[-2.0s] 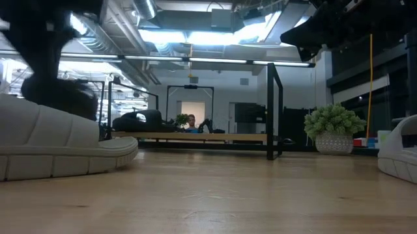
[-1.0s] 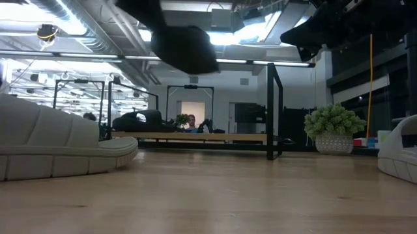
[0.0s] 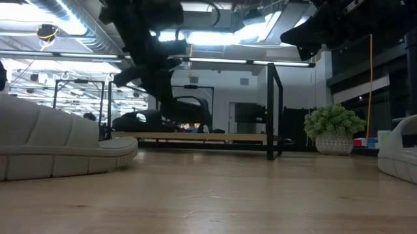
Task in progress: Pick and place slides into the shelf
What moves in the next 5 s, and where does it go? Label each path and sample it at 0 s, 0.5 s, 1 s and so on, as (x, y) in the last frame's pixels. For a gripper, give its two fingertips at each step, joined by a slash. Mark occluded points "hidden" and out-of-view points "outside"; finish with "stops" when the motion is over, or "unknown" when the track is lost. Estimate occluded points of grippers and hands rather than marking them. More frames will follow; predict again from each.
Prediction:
black slide sandal: (186, 112) (175, 118) (171, 120) stops
robot's left gripper: (171, 106)/(171, 106) (166, 113)/(166, 113) (158, 116)/(158, 116) (154, 117)/(154, 117) (152, 118)/(151, 118) (150, 117)/(147, 119) (147, 117)/(143, 120) (144, 117)/(140, 119) (138, 115)/(134, 118) (141, 95)/(138, 98) (166, 43)/(164, 42)
robot's right gripper: (279, 42)/(279, 42) (279, 41)/(279, 42) (279, 41)/(279, 42) (279, 41)/(279, 42) (279, 41)/(279, 42) (279, 41)/(279, 42) (279, 41)/(279, 42) (279, 41)/(279, 42) (279, 41)/(279, 42) (279, 40)/(278, 40) (277, 33)/(277, 34)

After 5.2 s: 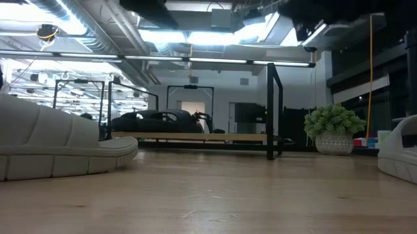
white slide sandal: (405, 150) (405, 150) (405, 150) (405, 150) (405, 150) (406, 150) (408, 150) (409, 148) (379, 127) (268, 63) (189, 42)
robot's left gripper: (176, 28)/(173, 26) outside outside outside outside outside outside outside outside outside outside
robot's right gripper: (277, 12)/(277, 13) outside outside outside outside outside outside outside outside (253, 6)/(253, 8) outside

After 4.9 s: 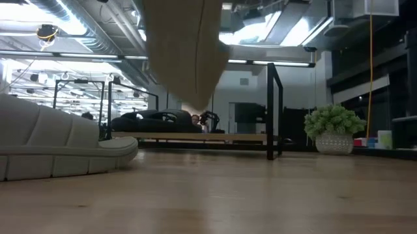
white slide sandal: (186, 43) (198, 37) (211, 83) (210, 107) (209, 111) (208, 116) (206, 118) (203, 118) stops
robot's right gripper: outside outside (204, 61)/(204, 61) (203, 87)/(203, 87) (202, 97)/(202, 96) (198, 106)/(198, 105) (196, 112)/(196, 112) (189, 110)/(189, 110) (196, 111)/(196, 111) (193, 111)/(193, 111) (187, 110)/(188, 110)

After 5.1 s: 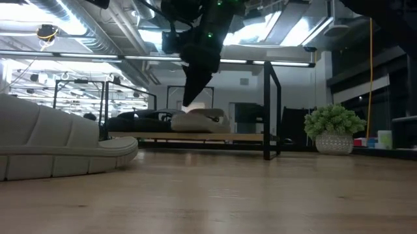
robot's left gripper: outside outside outside outside outside outside outside outside outside (2, 25)/outside (26, 54)/outside
robot's right gripper: (183, 108)/(184, 108) (176, 98)/(177, 98) (207, 103)/(207, 103) (202, 120)/(202, 120) (200, 119)/(200, 119) (198, 65)/(198, 65) outside outside outside outside outside

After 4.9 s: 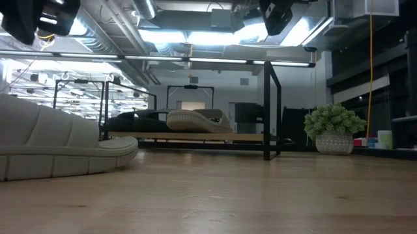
white slide sandal: (49, 142) (50, 141) (51, 141) (59, 140) (96, 100) (134, 60) (174, 42) (208, 61) (223, 87) (238, 104) (242, 108)
robot's left gripper: (23, 39)/outside (29, 96)/outside (43, 97)/(10, 104) (40, 104)/(37, 105) (63, 75)/(63, 76) (124, 9)/(124, 9) (199, 18)/(199, 18) (217, 47)/(217, 47) (232, 66)/(232, 66) (241, 87)/(241, 87) (240, 90)/(240, 90)

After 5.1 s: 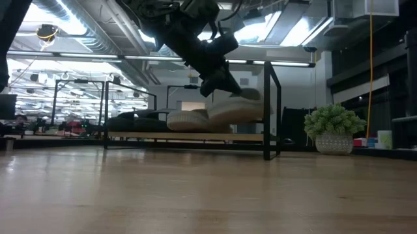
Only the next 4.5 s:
white slide sandal: (242, 108) (240, 112) (243, 120) stops
robot's left gripper: (240, 90)/(240, 90) (240, 95)/(240, 95) (237, 94)/(238, 96) (237, 80)/(238, 83) (217, 2)/(217, 2) outside (119, 23)/(119, 23) (118, 40)/(118, 40) (118, 49)/(118, 49) (119, 54)/(119, 54)
robot's right gripper: outside outside outside outside outside outside outside outside (333, 15)/(332, 15) (336, 49)/(336, 49)

